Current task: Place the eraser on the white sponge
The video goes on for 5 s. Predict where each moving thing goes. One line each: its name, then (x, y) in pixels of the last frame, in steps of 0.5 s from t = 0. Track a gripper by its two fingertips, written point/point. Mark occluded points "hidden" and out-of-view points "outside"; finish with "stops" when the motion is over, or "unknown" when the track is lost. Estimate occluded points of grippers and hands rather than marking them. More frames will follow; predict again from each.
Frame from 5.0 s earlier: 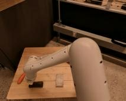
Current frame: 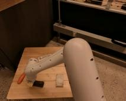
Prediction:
robot's right gripper: (28, 87)/(31, 79) (29, 84)/(30, 81) (28, 85)/(30, 80) (27, 88)/(31, 77) (27, 88)/(32, 76) (27, 88)/(32, 76) (27, 88)/(32, 76) (28, 87)/(32, 76) (28, 87)/(32, 76) (28, 85)/(31, 78) (28, 85)/(31, 78)

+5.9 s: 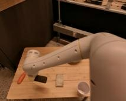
black eraser: (40, 79) (42, 79) (45, 80) (47, 80) (50, 80) (52, 81) (55, 81) (57, 82) (60, 82) (60, 83) (60, 83)
robot's right gripper: (31, 75)/(32, 74) (44, 69)/(44, 68) (50, 69)/(50, 69) (52, 71)/(53, 70) (54, 73)/(56, 71) (52, 75)/(56, 69) (54, 74)/(55, 72) (54, 75)/(56, 72) (54, 75)/(56, 73) (54, 76)/(56, 73) (54, 77)/(56, 74)

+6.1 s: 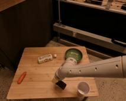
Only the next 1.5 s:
black eraser: (60, 84) (60, 84) (60, 81) (62, 77)
robot's right gripper: (54, 78)/(55, 75) (53, 78)/(55, 75) (52, 79)/(57, 69) (53, 75)/(59, 66)

